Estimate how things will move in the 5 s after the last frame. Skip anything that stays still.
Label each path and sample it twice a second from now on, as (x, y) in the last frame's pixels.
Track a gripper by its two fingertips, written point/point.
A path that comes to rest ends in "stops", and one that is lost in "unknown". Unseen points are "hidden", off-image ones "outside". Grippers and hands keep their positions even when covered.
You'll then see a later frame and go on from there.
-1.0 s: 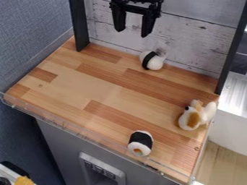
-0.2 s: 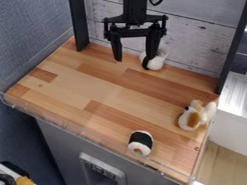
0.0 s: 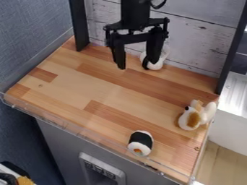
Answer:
black robot gripper: (122, 69)/(153, 63) (114, 80)/(147, 76) (102, 84)/(137, 85) (108, 106)/(139, 102) (114, 117)/(139, 112) (123, 118)/(134, 117) (132, 113)/(138, 113) (138, 103)/(143, 103) (137, 75)/(142, 76) (132, 62)/(138, 63) (124, 68)/(129, 70)

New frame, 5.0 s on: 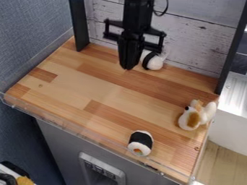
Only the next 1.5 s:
black robot gripper: (124, 68)/(129, 70) (126, 87)/(131, 88) (127, 97)/(131, 98) (128, 99)/(136, 102)

